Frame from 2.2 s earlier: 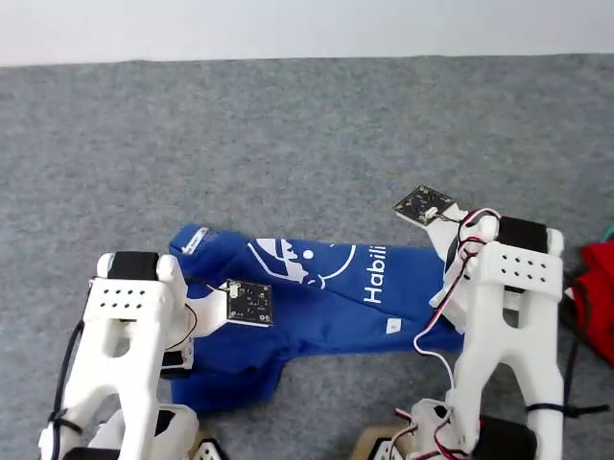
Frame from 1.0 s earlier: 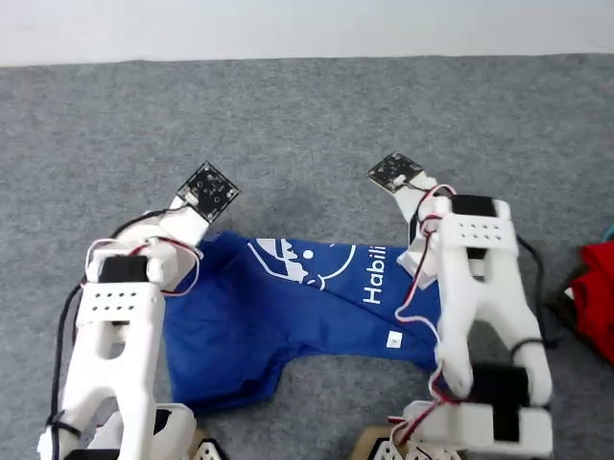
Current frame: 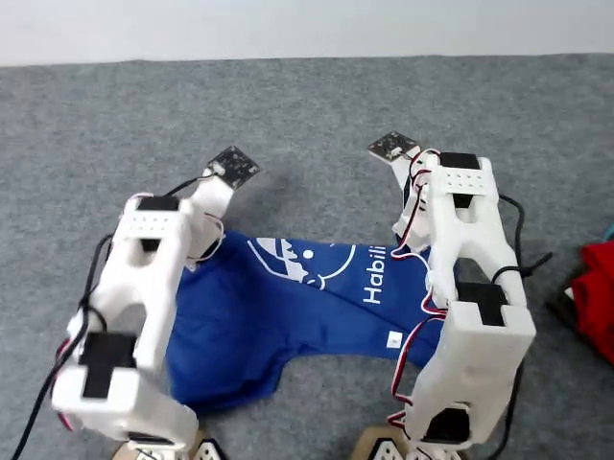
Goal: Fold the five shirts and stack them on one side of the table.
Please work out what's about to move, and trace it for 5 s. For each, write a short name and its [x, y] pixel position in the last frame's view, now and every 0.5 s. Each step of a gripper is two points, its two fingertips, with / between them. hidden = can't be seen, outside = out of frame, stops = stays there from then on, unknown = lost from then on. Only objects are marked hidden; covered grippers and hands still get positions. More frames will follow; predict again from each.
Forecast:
blue T-shirt with white logo: [299, 313] [291, 310] [286, 308] [286, 308] [286, 306] [286, 301] [286, 296] [286, 292] [286, 292] [288, 291] [296, 284]
left gripper: [189, 256]/[183, 251] [172, 250]/[166, 246] [158, 239]/[152, 235] [162, 224]/[156, 220] [182, 225]/[176, 222] [197, 242]/[190, 239] [208, 243]/[201, 240] [217, 233]/[210, 230] [235, 271]/[229, 268] [229, 288]/[223, 285] [221, 286]/[214, 283]
right gripper: [424, 261]/[431, 257] [438, 259]/[445, 255] [444, 254]/[450, 251] [438, 249]/[444, 245] [431, 249]/[438, 246] [418, 250]/[425, 246] [412, 247]/[419, 243] [416, 241]/[423, 237] [418, 244]/[425, 240] [416, 256]/[423, 253] [427, 236]/[434, 232]

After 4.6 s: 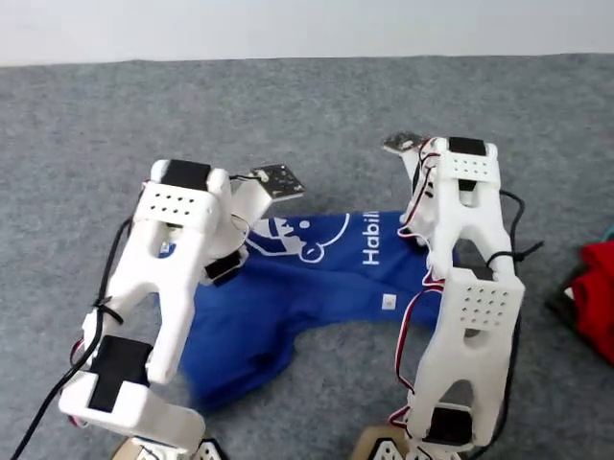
blue T-shirt with white logo: [290, 289] [297, 283] [297, 283] [300, 276] [303, 269] stops
left gripper: [223, 286]/[216, 282] [221, 287]/[214, 283] [217, 324]/[210, 320] [212, 345]/[205, 341] [206, 366]/[201, 362] [207, 357]/[201, 353] [208, 344]/[202, 340] stops
right gripper: [419, 254]/[426, 250] [429, 232]/[436, 228] [422, 240]/[429, 236] [429, 230]/[436, 226] [436, 220]/[443, 216] [437, 222]/[444, 218] [438, 229]/[446, 225] [442, 241]/[453, 237] [442, 263]/[462, 260] [441, 272]/[462, 269] [440, 281]/[461, 278]

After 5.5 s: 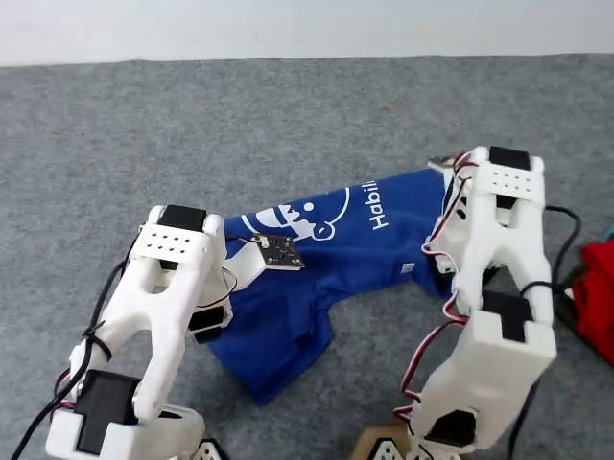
left gripper: [209, 343]/[203, 339] [210, 345]/[204, 341] [210, 347]/[204, 343] [212, 333]/[207, 329] [244, 354]/[238, 350] [258, 384]/[255, 368] [259, 387]/[257, 375] [259, 381]/[257, 374] [258, 374]/[256, 368] [257, 367]/[255, 362] [259, 364]/[257, 358]

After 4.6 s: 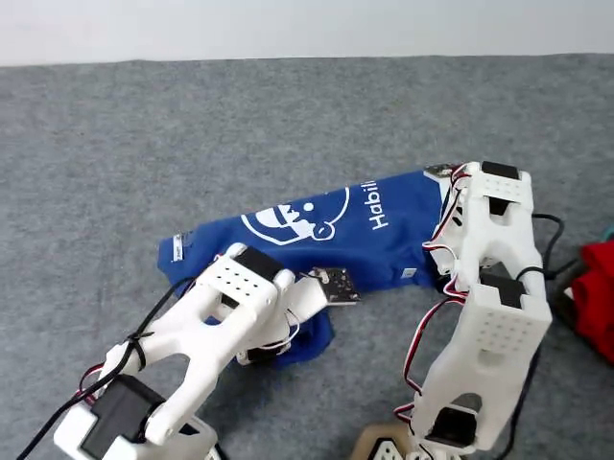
blue T-shirt with white logo: [308, 265] [308, 265] [308, 264] [308, 265] [307, 268] [307, 268] [307, 268] [306, 268] [305, 260] [303, 251] [296, 287]
left gripper: [257, 366]/[255, 361] [260, 363]/[258, 358] [262, 360]/[260, 354] [263, 361]/[262, 352] [261, 373]/[259, 359] [257, 385]/[255, 373] [256, 377]/[254, 370] [236, 325]/[233, 320] [201, 220]/[195, 215] [106, 134]/[99, 131] [18, 156]/[15, 153]
right gripper: [443, 289]/[450, 287] [443, 289]/[450, 287] [443, 289]/[450, 287] [443, 289]/[450, 287] [443, 289]/[450, 287] [443, 289]/[450, 287] [443, 289]/[450, 287] [452, 273]/[459, 270] [482, 224]/[489, 221] [539, 226]/[549, 223] [564, 262]/[574, 261]

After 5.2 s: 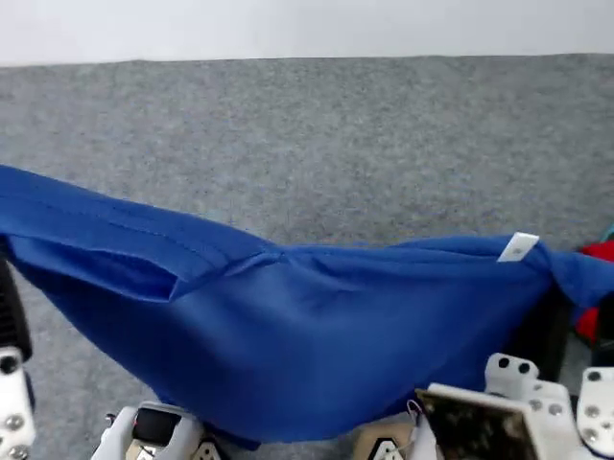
blue T-shirt with white logo: [293, 311] [314, 284] [332, 266] [333, 241] [336, 231] [336, 268] [336, 274] [337, 280] [338, 283] stops
left gripper: [0, 187]/[0, 183] [82, 135]/[75, 129] [187, 101]/[180, 95] [203, 79]/[195, 73] [204, 95]/[197, 88] [205, 200]/[201, 195] [207, 273]/[205, 267] [212, 331]/[213, 326] [208, 354]/[210, 348] [206, 359]/[208, 353] [212, 376]/[214, 371]
right gripper: [562, 275]/[573, 274] [544, 238]/[553, 237] [512, 188]/[520, 186] [487, 147]/[495, 144] [482, 138]/[489, 135] [478, 204]/[485, 200] [484, 244]/[490, 241] [484, 275]/[490, 273] [485, 282]/[492, 279] stops

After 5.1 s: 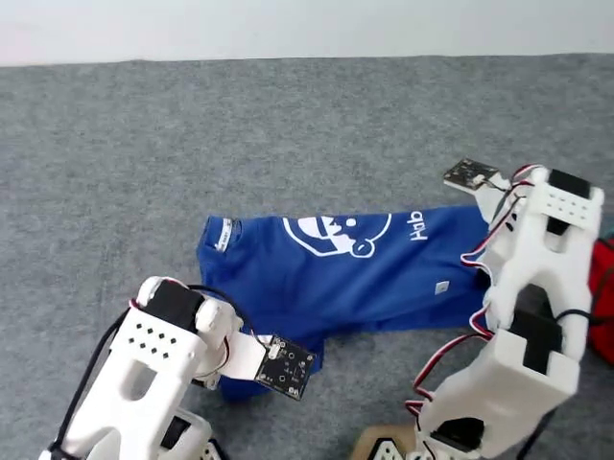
left gripper: [213, 380]/[215, 375] [211, 382]/[211, 362] [200, 333]/[192, 313] [199, 278]/[179, 264] [210, 260]/[191, 250] [223, 250]/[209, 243] [222, 243]/[214, 239] stops
right gripper: [484, 284]/[490, 281] [473, 285]/[484, 280] [475, 275]/[499, 265] [460, 260]/[478, 252] [456, 273]/[469, 268] [456, 291]/[464, 288] [464, 288]/[471, 286] [472, 283]/[479, 281] [482, 293]/[489, 291] [477, 290]/[483, 288] [463, 285]/[470, 283]

